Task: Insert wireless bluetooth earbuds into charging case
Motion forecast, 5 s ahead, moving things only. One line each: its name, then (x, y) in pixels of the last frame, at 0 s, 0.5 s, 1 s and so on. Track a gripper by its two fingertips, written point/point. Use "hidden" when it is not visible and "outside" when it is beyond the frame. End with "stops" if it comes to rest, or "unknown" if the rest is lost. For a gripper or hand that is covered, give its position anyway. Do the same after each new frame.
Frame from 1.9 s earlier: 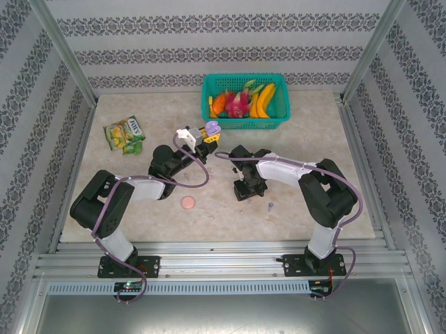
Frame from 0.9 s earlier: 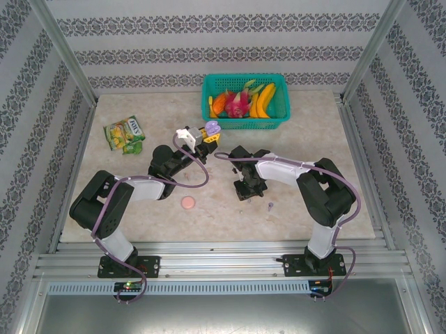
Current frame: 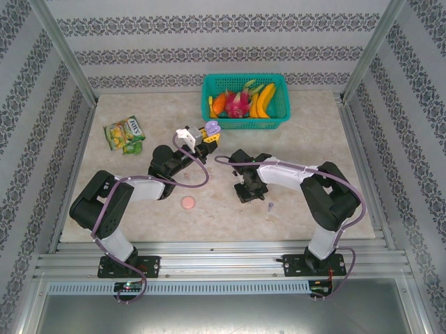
purple charging case: (213, 128) (213, 128) (219, 126) (233, 127) (236, 126) stops
robot's left gripper: (215, 129)/(219, 133) (216, 129)/(219, 133) (223, 127)/(226, 132) (238, 130)/(240, 134) (241, 129)/(244, 133) stops
robot's right gripper: (245, 199)/(250, 198) (252, 188)/(256, 187) (261, 144)/(266, 143) (243, 124)/(247, 122) (239, 122)/(243, 121) (238, 123)/(241, 122) (241, 124)/(244, 123) (239, 126)/(242, 125) (239, 130)/(241, 128) (236, 132)/(243, 128) (249, 120)/(262, 118)

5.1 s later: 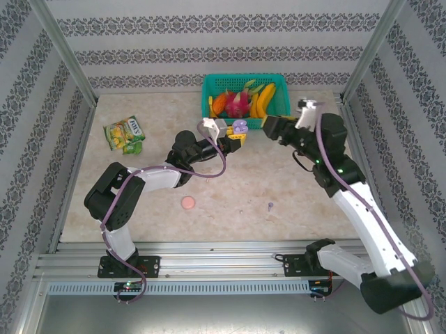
robot's right gripper: (265, 117)/(277, 118) (275, 186)/(287, 192) (268, 202)/(279, 206) (266, 201)/(276, 205) (267, 202)/(276, 205) (266, 202)/(275, 205) (267, 203)/(275, 205) (269, 204)/(274, 205) (269, 194)/(273, 196) (282, 154)/(286, 157) (268, 117)/(273, 118)

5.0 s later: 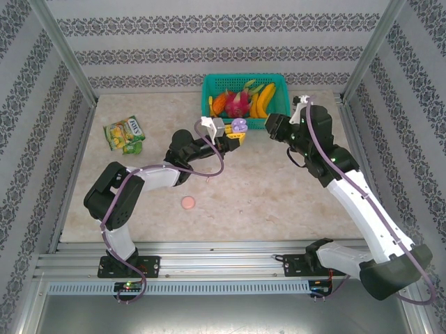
purple charging case: (239, 126) (242, 123) (242, 124) (242, 124) (242, 124) (242, 124) (241, 124) (242, 124) (244, 129) (246, 134) (247, 134)
purple earbud: (236, 128) (239, 126) (240, 126) (240, 126) (240, 126) (239, 126) hidden (240, 126) (241, 131) (243, 135) hidden
purple earbud: hidden hidden hidden hidden hidden hidden hidden (247, 127) (248, 132) (250, 136) hidden
robot's left gripper: (242, 128)/(245, 132) (245, 126)/(248, 130) (247, 127)/(249, 131) (247, 127)/(250, 131) (247, 127)/(249, 131) (247, 127)/(249, 131) (246, 126)/(249, 130) (247, 127)/(249, 131) (248, 131)/(250, 135) (248, 135)/(250, 139) (248, 136)/(251, 140)
robot's right gripper: (270, 117)/(274, 119) (256, 115)/(260, 116) (251, 116)/(255, 116) (250, 116)/(254, 116) (248, 116)/(253, 116) (245, 118)/(250, 118) (242, 120)/(248, 119) (248, 109)/(264, 112) (256, 100)/(264, 103) (240, 118)/(245, 119) (251, 126)/(256, 127)

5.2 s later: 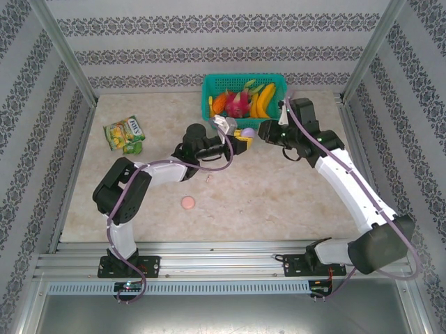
purple charging case: (247, 134) (254, 141) hidden (249, 149) stops
robot's left gripper: (250, 135)/(252, 139) (256, 146)/(258, 146) (252, 157)/(255, 155) (242, 157)/(259, 149) (211, 139)/(233, 135) (162, 148)/(185, 140) (136, 156)/(154, 139) (137, 160)/(152, 142) (133, 168)/(146, 149) stops
robot's right gripper: (262, 129)/(268, 131) (270, 150)/(276, 152) (270, 151)/(277, 154) (268, 149)/(281, 154) (251, 161)/(266, 164) (206, 180)/(230, 177) (193, 182)/(216, 187) (184, 191)/(206, 198) (181, 198)/(201, 203) (180, 200)/(198, 204) (184, 202)/(198, 204)

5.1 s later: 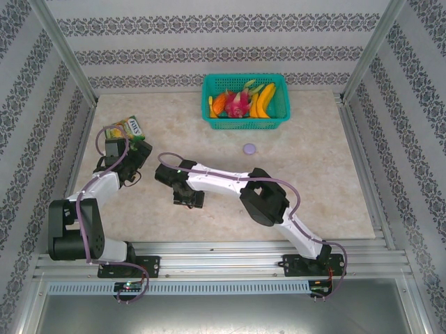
pink charging case: (188, 202) hidden hidden (245, 189) stops
robot's left gripper: (136, 167)/(148, 148) (152, 160)/(164, 143) (176, 159)/(191, 146) (188, 165)/(205, 154) (190, 162)/(206, 151) (190, 161)/(206, 150) (190, 161)/(206, 150) (190, 159)/(206, 148) stops
robot's right gripper: (185, 202)/(198, 204) (212, 199)/(223, 200) (239, 192)/(251, 195) (237, 187)/(255, 194) (236, 187)/(253, 194) (242, 188)/(259, 196) (241, 188)/(256, 196) (240, 188)/(253, 192) (238, 188)/(254, 188) (236, 187)/(253, 192) (236, 188)/(251, 191)

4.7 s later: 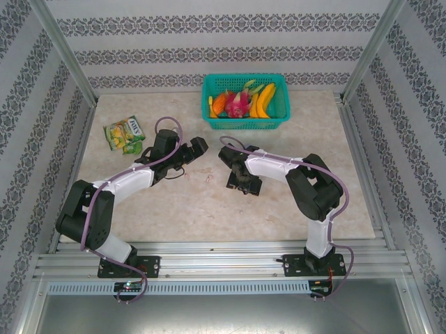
pink charging case: (245, 189) (244, 189) (243, 188) (242, 187) hidden hidden (246, 174) (248, 169) stops
robot's left gripper: (189, 156)/(206, 145) (189, 156)/(206, 146) (187, 157)/(205, 146) (186, 159)/(203, 149) (185, 160)/(203, 150) (186, 164)/(204, 156) (202, 172)/(219, 170) (219, 176)/(232, 178) (228, 171)/(239, 173) (236, 167)/(245, 168) (240, 163)/(248, 164)
robot's right gripper: (236, 188)/(252, 192) (236, 188)/(250, 191) (235, 188)/(251, 189) (234, 189)/(249, 188) (236, 188)/(249, 189) (237, 187)/(248, 188) (240, 177)/(250, 182) (246, 165)/(254, 173) (244, 161)/(250, 170) (243, 159)/(249, 168) (242, 158)/(248, 167)

